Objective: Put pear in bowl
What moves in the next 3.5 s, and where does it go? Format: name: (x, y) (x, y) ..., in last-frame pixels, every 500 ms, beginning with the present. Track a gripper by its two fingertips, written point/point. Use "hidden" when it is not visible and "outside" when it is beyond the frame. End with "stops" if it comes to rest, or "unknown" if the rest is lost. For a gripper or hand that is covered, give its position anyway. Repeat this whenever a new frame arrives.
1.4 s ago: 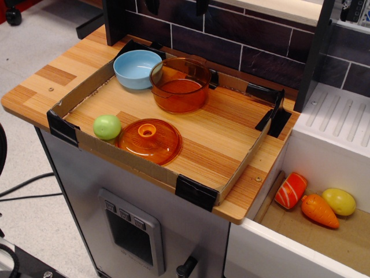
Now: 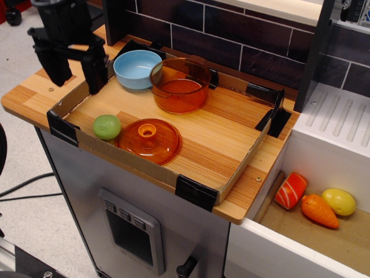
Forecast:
green toy pear: (107, 127) (107, 127) (107, 127) (101, 119) (96, 98) (105, 79) (121, 74) (137, 70)
black robot gripper: (60, 85)/(94, 93) (71, 99)/(105, 108) (83, 114)/(116, 123) (84, 116)/(112, 123) (83, 100)/(109, 105) (89, 79)/(118, 80) (102, 69)/(134, 70) (115, 60)/(151, 60)

